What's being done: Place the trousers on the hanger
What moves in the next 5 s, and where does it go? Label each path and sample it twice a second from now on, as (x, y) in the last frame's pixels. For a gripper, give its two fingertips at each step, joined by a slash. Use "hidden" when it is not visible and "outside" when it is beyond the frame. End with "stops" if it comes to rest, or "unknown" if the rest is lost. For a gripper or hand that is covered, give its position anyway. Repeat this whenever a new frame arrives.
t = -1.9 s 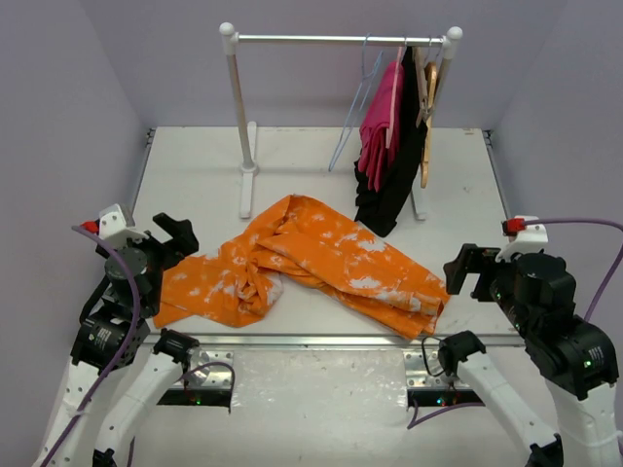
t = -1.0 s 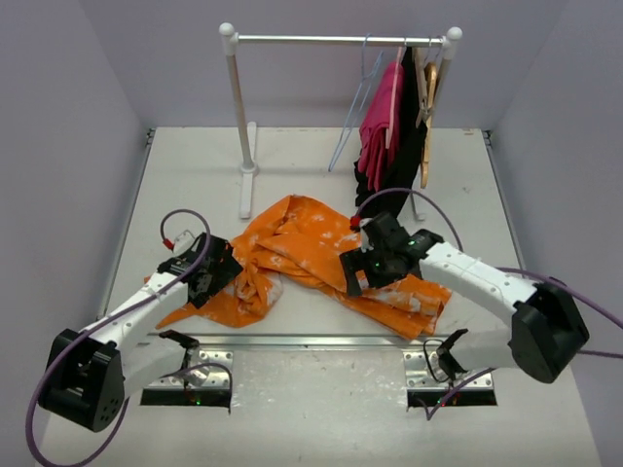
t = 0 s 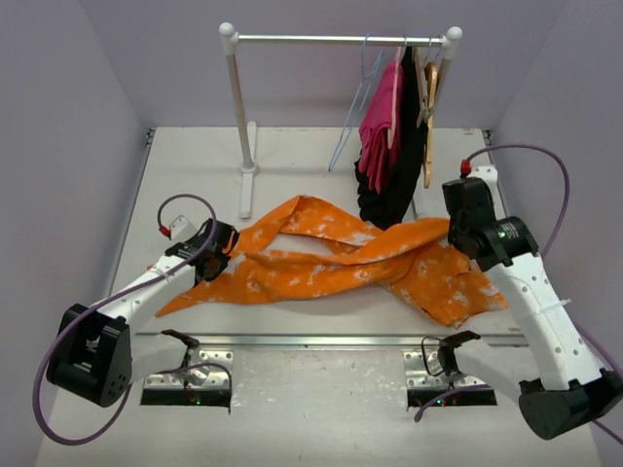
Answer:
orange tie-dye trousers: (337, 266) (326, 256) (323, 254) (320, 252) (313, 256) (317, 257) (326, 261) (329, 264) (319, 255) (305, 263) (294, 269)
robot's left gripper: (215, 267)/(215, 267) (181, 252)/(204, 225) (204, 286)/(228, 262) (214, 288)/(238, 267) (175, 251)/(190, 227) (219, 276)/(243, 252) (210, 282)/(229, 257) (208, 256)/(208, 255) (179, 215)/(180, 214) (142, 220)/(150, 205) (209, 246)/(237, 223)
robot's right gripper: (468, 232)/(468, 232) (424, 256)/(448, 254) (403, 255)/(435, 256) (405, 295)/(412, 294) (394, 288)/(394, 288) (406, 289)/(433, 265) (381, 269)/(413, 258) (372, 283)/(403, 272) (366, 280)/(397, 269) (394, 277)/(427, 268) (386, 268)/(402, 265)

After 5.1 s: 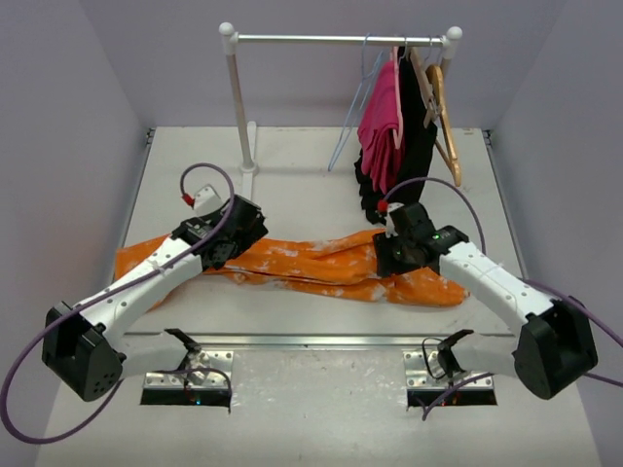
orange tie-dye trousers: (292, 269) (293, 268) (295, 266) (297, 270) (298, 274) (294, 278) (293, 279) (298, 279) stops
robot's left gripper: (224, 252)/(254, 232) (222, 249)/(254, 230) (214, 242)/(248, 226) (207, 243)/(239, 223) (275, 223)/(306, 210) (264, 272)/(292, 256) (228, 277)/(255, 258) (244, 269)/(273, 253) (224, 271)/(247, 250) (212, 247)/(240, 224) (208, 281)/(236, 260)
robot's right gripper: (378, 273)/(392, 269) (366, 282)/(381, 271) (375, 267)/(375, 267) (381, 302)/(390, 295) (384, 262)/(384, 262) (394, 329)/(394, 329) (377, 280)/(388, 278) (418, 274)/(418, 274) (436, 274)/(436, 274) (404, 244)/(422, 249) (365, 297)/(374, 294)

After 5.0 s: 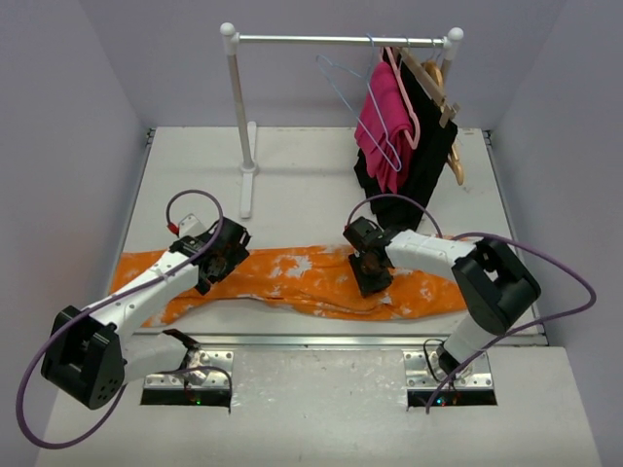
orange tie-dye trousers: (301, 282) (309, 295) (312, 282) (311, 271) (316, 271) (316, 271) (315, 265) (317, 253) (326, 253) stops
robot's left gripper: (208, 281)/(236, 260) (201, 288)/(227, 265) (200, 289)/(224, 268) (185, 260)/(207, 236) (164, 317)/(179, 290) (172, 309)/(184, 293) (174, 279)/(178, 275) (173, 230)/(192, 205) (169, 280)/(186, 250) (178, 290)/(192, 261) (176, 294)/(189, 270)
robot's right gripper: (365, 297)/(374, 294) (381, 307)/(397, 303) (392, 290)/(406, 289) (367, 245)/(387, 241) (342, 256)/(362, 245) (342, 257)/(362, 245) (341, 258)/(361, 246) (334, 268)/(355, 252) (268, 276)/(272, 266) (267, 265)/(267, 265) (261, 260)/(261, 260)

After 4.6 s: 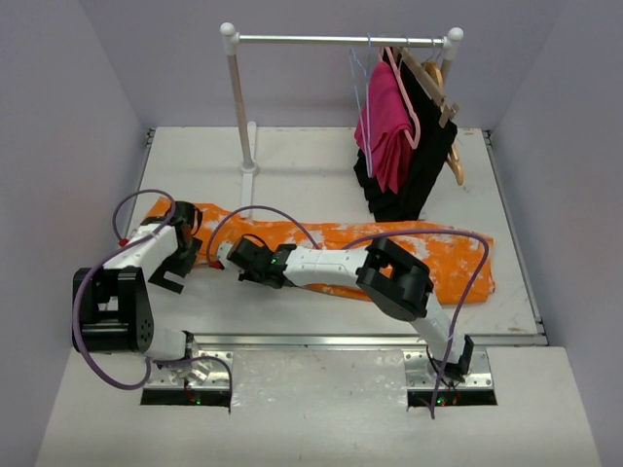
orange tie-dye trousers: (327, 253) (324, 256) (321, 259) (318, 260) (316, 260) (310, 260) (305, 260) (322, 256) (330, 256) (336, 255) (336, 255)
robot's left gripper: (176, 291)/(191, 262) (176, 292)/(189, 268) (163, 290)/(174, 265) (179, 281)/(192, 254) (181, 289)/(193, 264) (168, 291)/(176, 266) (168, 289)/(182, 261) (166, 268)/(184, 238) (179, 285)/(196, 260) (185, 277)/(202, 254) (186, 264)/(201, 241)
robot's right gripper: (267, 267)/(267, 267) (262, 265)/(262, 265) (284, 302)/(288, 287) (280, 277)/(280, 277) (272, 297)/(272, 297) (289, 297)/(302, 284) (390, 276)/(413, 278) (434, 261)/(460, 272) (400, 219)/(434, 228) (387, 247)/(419, 250) (381, 247)/(411, 249)

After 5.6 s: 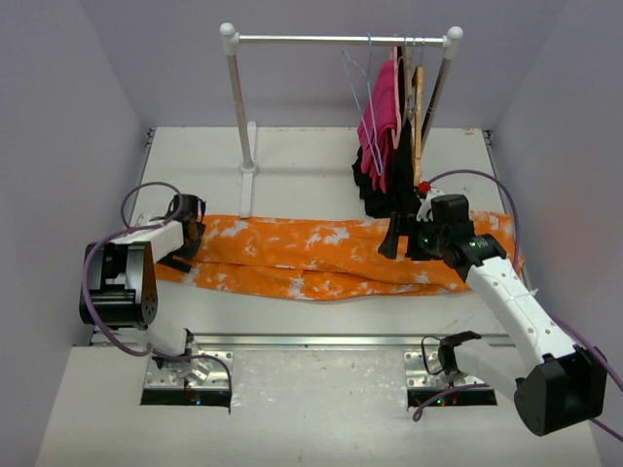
robot's left gripper: (183, 266)/(194, 242) (171, 282)/(182, 258) (179, 274)/(190, 255) (182, 268)/(188, 256) (181, 267)/(196, 245) (190, 261)/(200, 246) (191, 262)/(199, 249) (190, 267)/(197, 255) (191, 265)/(194, 260) (188, 256)/(188, 256) (176, 248)/(176, 248)

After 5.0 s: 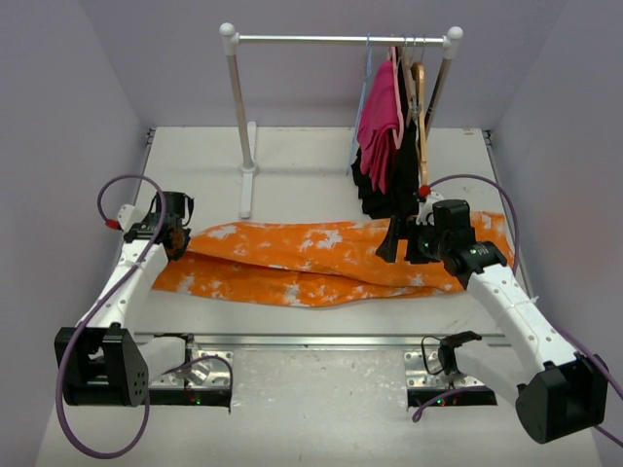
robot's left gripper: (176, 247)/(176, 247) (169, 281)/(182, 262) (177, 283)/(195, 254) (178, 289)/(193, 262) (177, 287)/(193, 261) (175, 286)/(192, 260) (168, 294)/(183, 269) (154, 304)/(161, 278) (150, 310)/(159, 284) (145, 286)/(157, 256) (210, 291)/(235, 265)
robot's right gripper: (378, 251)/(407, 251) (378, 251)/(407, 251) (373, 264)/(403, 264) (351, 275)/(361, 270) (354, 266)/(354, 266) (364, 279)/(364, 279) (358, 303)/(373, 292) (368, 260)/(389, 256) (369, 267)/(386, 266) (344, 266)/(361, 258) (325, 291)/(327, 289)

